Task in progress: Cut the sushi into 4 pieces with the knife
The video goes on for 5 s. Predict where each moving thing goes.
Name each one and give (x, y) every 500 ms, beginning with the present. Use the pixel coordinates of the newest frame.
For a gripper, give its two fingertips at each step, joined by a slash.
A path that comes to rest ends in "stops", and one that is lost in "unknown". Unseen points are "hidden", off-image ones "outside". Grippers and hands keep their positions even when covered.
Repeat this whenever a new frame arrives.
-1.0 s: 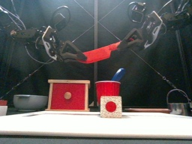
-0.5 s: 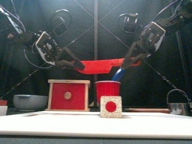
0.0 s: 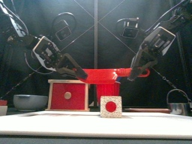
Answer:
red plastic knife: (108, 75) (109, 84) (112, 89) (113, 90) (115, 105) (114, 95) (113, 86) (113, 84) (115, 91) (119, 103) (121, 106)
toy sushi roll: (111, 107) (111, 107) (111, 107) (112, 107) (113, 107) (113, 107) (113, 107) (113, 107) (114, 107) (116, 107) (116, 108)
robot's left gripper: (80, 69)/(80, 68) (80, 76)/(79, 75) (82, 82)/(82, 82) (80, 88)/(80, 87) (78, 102)/(78, 102) (81, 103)/(80, 103) (82, 78)/(82, 78) (80, 77)/(79, 76) (79, 79)/(79, 78) (79, 97)/(78, 96) (81, 107)/(80, 107)
robot's right gripper: (134, 70)/(133, 71) (137, 78)/(137, 79) (139, 83)/(138, 83) (140, 87)/(139, 88) (142, 100)/(142, 100) (137, 100)/(137, 100) (137, 77)/(136, 77) (143, 76)/(142, 76) (145, 82)/(144, 82) (149, 97)/(148, 97) (148, 103)/(147, 103)

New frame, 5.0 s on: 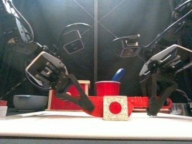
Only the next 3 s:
red plastic knife: (121, 106) (119, 105) (116, 87) (117, 84) (120, 97) (127, 106) (128, 106)
robot's left gripper: (81, 107)/(80, 107) (83, 102)/(82, 102) (79, 77)/(79, 77) (80, 79)/(79, 79) (79, 87)/(78, 86) (77, 108)/(76, 108) (79, 110)/(79, 110)
robot's right gripper: (148, 103)/(147, 103) (141, 100)/(141, 100) (145, 76)/(144, 77) (151, 73)/(150, 74) (154, 88)/(153, 89) (158, 101)/(157, 102) (157, 102)/(156, 103)

